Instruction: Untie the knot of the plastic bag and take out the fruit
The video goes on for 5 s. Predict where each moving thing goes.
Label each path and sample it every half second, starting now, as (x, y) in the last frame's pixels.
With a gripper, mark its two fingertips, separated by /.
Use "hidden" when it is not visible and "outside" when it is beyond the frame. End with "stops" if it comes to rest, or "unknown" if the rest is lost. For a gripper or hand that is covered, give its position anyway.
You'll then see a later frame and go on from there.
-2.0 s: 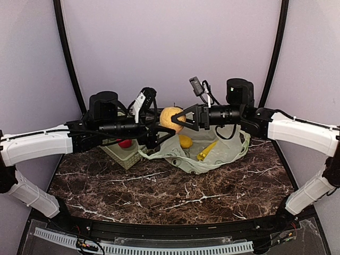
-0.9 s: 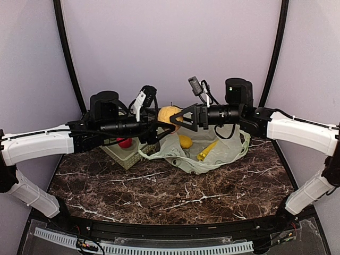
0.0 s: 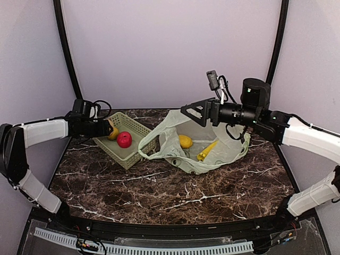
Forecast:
orange-yellow round fruit: (107, 127) (105, 131) (104, 134) (102, 137) (102, 137) (102, 137) (102, 137) (102, 137) hidden hidden hidden
pale green plastic bag: (197, 142) (197, 142) (197, 142) (197, 142) (197, 142) (197, 142) (197, 140) (196, 143) (194, 150) stops
robot's left gripper: (101, 131)/(113, 129) (93, 133)/(107, 132) (91, 133)/(108, 131) (94, 116)/(111, 114) (141, 122)/(154, 125) (158, 128)/(171, 129) (167, 129)/(170, 129) (165, 134)/(166, 134) (159, 145)/(160, 145) stops
robot's right gripper: (181, 110)/(191, 107) (180, 112)/(190, 108) (180, 112)/(190, 109) (184, 118)/(197, 114) (185, 137)/(198, 132) (185, 149)/(199, 148) (188, 141)/(203, 143) (185, 158)/(200, 158) (184, 171)/(200, 169) (187, 152)/(202, 150) (194, 157)/(206, 154)

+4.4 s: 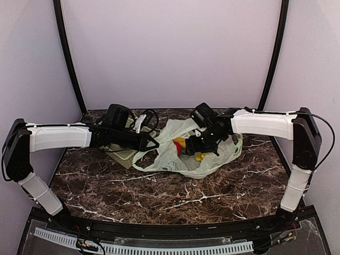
yellow banana bunch: (205, 155) (205, 156) (205, 156) (203, 155) (191, 150) (188, 133) (188, 128) (186, 136) (184, 144) (183, 150) (182, 153)
yellow lemon: (181, 143) (183, 142) (185, 142) (185, 142) (184, 142) (188, 142) (189, 140) hidden hidden (188, 140) (188, 140)
pale green plastic bag: (191, 149) (191, 150) (192, 150) (192, 149) (193, 143) (193, 147) stops
robot's left gripper: (158, 146)/(159, 146) (158, 146)/(158, 147) (158, 146)/(158, 147) (158, 146)/(158, 146) (164, 134)/(165, 134) (164, 135)/(164, 135) (150, 126)/(161, 129) (164, 119)/(169, 132) (176, 131)/(176, 148) (180, 142)/(180, 151) (182, 146)/(181, 152)
robot's right gripper: (187, 153)/(202, 151) (193, 156)/(206, 153) (199, 157)/(203, 156) (197, 154)/(200, 154) (186, 147)/(187, 147) (189, 129)/(190, 129) (191, 124)/(192, 124) (190, 128)/(189, 128) (190, 137)/(189, 136) (188, 142)/(187, 142) (187, 141)/(187, 141)

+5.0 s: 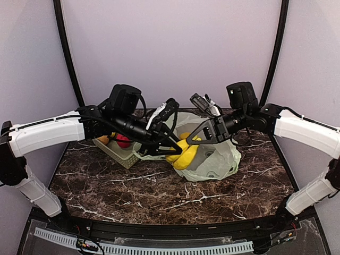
yellow banana bunch: (182, 154) (180, 152) (139, 114) (121, 121) (133, 123) (129, 129) (126, 133) (128, 137) stops
red apple: (124, 140) (124, 140) (124, 140) (124, 140) (124, 140) (119, 137) (117, 138) stops
robot's left gripper: (182, 146)/(181, 152) (180, 145)/(181, 150) (140, 108)/(144, 110) (119, 110)/(124, 108) (128, 112)/(132, 108) (123, 119)/(127, 115) (118, 119)/(123, 114) (110, 119)/(121, 111) (108, 102)/(122, 99) (142, 126)/(153, 129) (155, 131)/(165, 133)
robot's right gripper: (187, 141)/(187, 141) (192, 127)/(192, 125) (205, 111)/(206, 109) (206, 109)/(208, 107) (203, 110)/(206, 109) (202, 113)/(206, 112) (202, 112)/(206, 111) (202, 113)/(206, 112) (202, 114)/(207, 113) (185, 128)/(193, 123) (173, 150)/(183, 145)

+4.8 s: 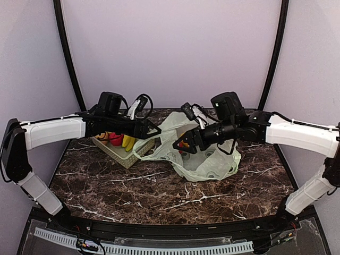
red round fruit: (176, 146) (176, 146) (176, 147) (172, 163) (170, 174) (169, 175) hidden hidden hidden (171, 174) (177, 166)
yellow lemon: (188, 140) (188, 140) (188, 141) hidden hidden (183, 163) hidden hidden hidden hidden hidden
pale green plastic bag: (193, 147) (193, 147) (193, 147) (196, 154) (196, 158) (195, 158) (193, 161) (192, 163) stops
robot's left gripper: (149, 130)/(161, 132) (164, 135)/(167, 135) (163, 128)/(163, 129) (175, 148)/(175, 149) (168, 141)/(172, 146) (138, 161)/(149, 158) (151, 174)/(160, 171) (158, 176)/(162, 175) (162, 172)/(163, 172) (158, 171)/(159, 170) (152, 174)/(153, 174)
robot's right gripper: (174, 146)/(183, 141) (182, 160)/(191, 156) (192, 171)/(200, 167) (189, 155)/(199, 153) (180, 159)/(193, 157) (174, 169)/(187, 168) (171, 173)/(183, 173) (168, 178)/(178, 178) (166, 180)/(177, 181) (168, 178)/(178, 178) (177, 167)/(187, 167)

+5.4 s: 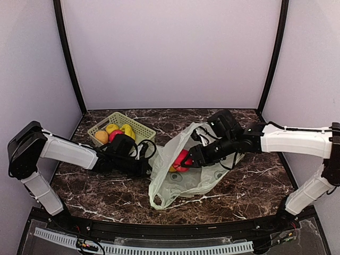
red round fruit: (181, 160) (183, 143) (174, 131) (163, 129) (161, 130) (161, 130) (160, 130) (135, 127) (118, 133) (113, 143) (115, 148)
yellow lemon: (174, 165) (178, 161) (181, 158) stops
robot's left gripper: (155, 174)/(156, 174) (157, 164)/(161, 163) (127, 123)/(142, 124) (146, 124)/(151, 130) (155, 126)/(159, 131) (158, 127)/(161, 130) (158, 127)/(161, 130) (130, 122)/(139, 122) (106, 133)/(119, 132) (104, 141)/(117, 140) (100, 139)/(118, 139)
robot's right gripper: (182, 165)/(190, 164) (190, 152)/(194, 149) (178, 136)/(181, 133) (166, 136)/(169, 133) (166, 138)/(168, 135) (166, 138)/(168, 135) (166, 139)/(169, 134) (176, 132)/(182, 125) (177, 131)/(185, 125) stops

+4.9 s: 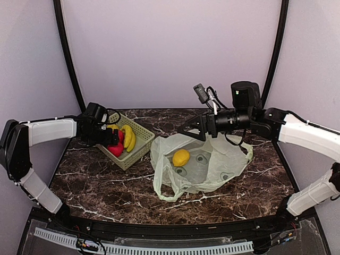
pale green plastic bag: (199, 165) (199, 165) (199, 165) (198, 164) (199, 162) (200, 159) (203, 159) (204, 158) stops
robot's left gripper: (100, 140)/(118, 140) (100, 133)/(118, 133) (121, 131)/(136, 132) (139, 135)/(151, 134) (160, 141)/(171, 141) (170, 163)/(179, 163) (165, 149)/(174, 148) (170, 153)/(180, 152) (174, 158)/(179, 158) (175, 161)/(179, 161) (177, 158)/(181, 158)
robot's right gripper: (178, 130)/(186, 124) (178, 129)/(185, 123) (184, 139)/(192, 134) (187, 166)/(194, 162) (181, 164)/(194, 165) (194, 156)/(210, 160) (204, 161)/(217, 167) (201, 162)/(211, 167) (194, 158)/(204, 163) (185, 158)/(197, 165) (183, 162)/(192, 168)

